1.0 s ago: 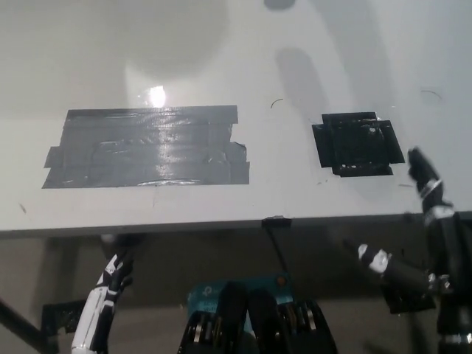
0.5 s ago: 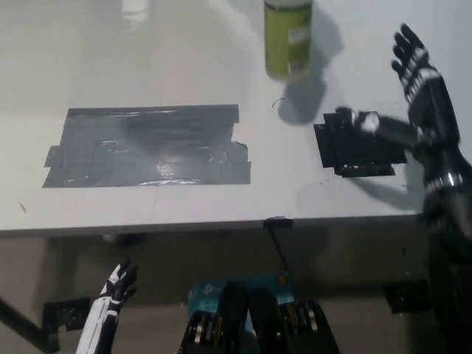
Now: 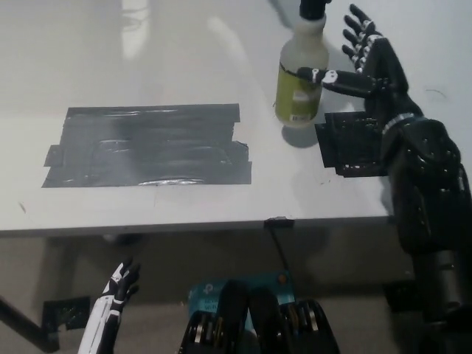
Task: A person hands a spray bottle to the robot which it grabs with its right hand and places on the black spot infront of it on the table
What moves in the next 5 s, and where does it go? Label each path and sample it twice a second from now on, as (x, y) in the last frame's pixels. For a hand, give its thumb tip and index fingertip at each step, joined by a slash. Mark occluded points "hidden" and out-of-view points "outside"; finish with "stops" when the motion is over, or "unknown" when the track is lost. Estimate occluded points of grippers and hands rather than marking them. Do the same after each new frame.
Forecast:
spray bottle with green label: (305, 53) (299, 66) (295, 65) (296, 58) (306, 29) (333, 50) (361, 85) (374, 83) (355, 90) (344, 97) (342, 99)
left robot hand: (138, 287)/(131, 258) (140, 284)/(134, 254) (141, 278)/(135, 250) (141, 274)/(135, 247) (141, 266)/(137, 237) (141, 266)/(136, 236) (141, 266)/(136, 236) (140, 266)/(135, 236) (135, 267)/(129, 237) (128, 262)/(119, 233) (127, 260)/(118, 229)
right robot hand: (297, 72)/(352, 5) (260, 76)/(317, 16) (257, 104)/(306, 57) (261, 94)/(305, 54) (271, 46)/(314, 25) (300, 66)/(343, 46) (329, 97)/(369, 86) (340, 91)/(381, 86) (319, 144)/(370, 97) (315, 199)/(370, 135) (356, 241)/(411, 150)

